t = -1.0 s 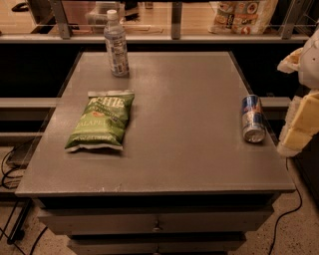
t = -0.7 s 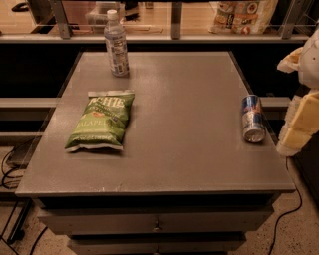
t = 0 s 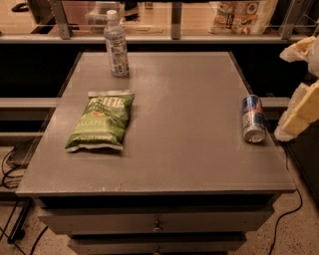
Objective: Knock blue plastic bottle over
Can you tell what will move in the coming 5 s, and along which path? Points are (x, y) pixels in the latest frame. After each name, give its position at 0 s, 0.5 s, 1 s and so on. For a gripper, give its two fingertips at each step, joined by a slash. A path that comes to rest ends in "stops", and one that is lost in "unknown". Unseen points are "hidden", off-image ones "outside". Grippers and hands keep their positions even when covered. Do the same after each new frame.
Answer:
robot gripper: (279, 136)/(281, 55) (253, 118)/(258, 41) (247, 113)/(255, 37) (221, 104)/(228, 37) (195, 95)/(200, 37) (171, 87)/(178, 37) (152, 84)/(164, 41) (138, 76)/(158, 37) (131, 72)/(152, 33) (122, 67)/(143, 35) (113, 62)/(135, 37)

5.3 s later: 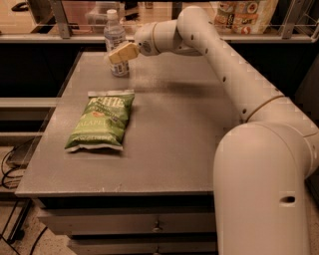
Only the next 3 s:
clear plastic water bottle: (117, 45) (113, 46) (117, 44) (127, 40) (141, 36) (161, 47) (180, 58)
robot gripper: (107, 59)/(129, 38) (99, 54)/(119, 35) (102, 49)/(118, 32) (114, 46)/(126, 30) (130, 45)/(140, 29) (152, 57)/(158, 42) (171, 69)/(177, 54)

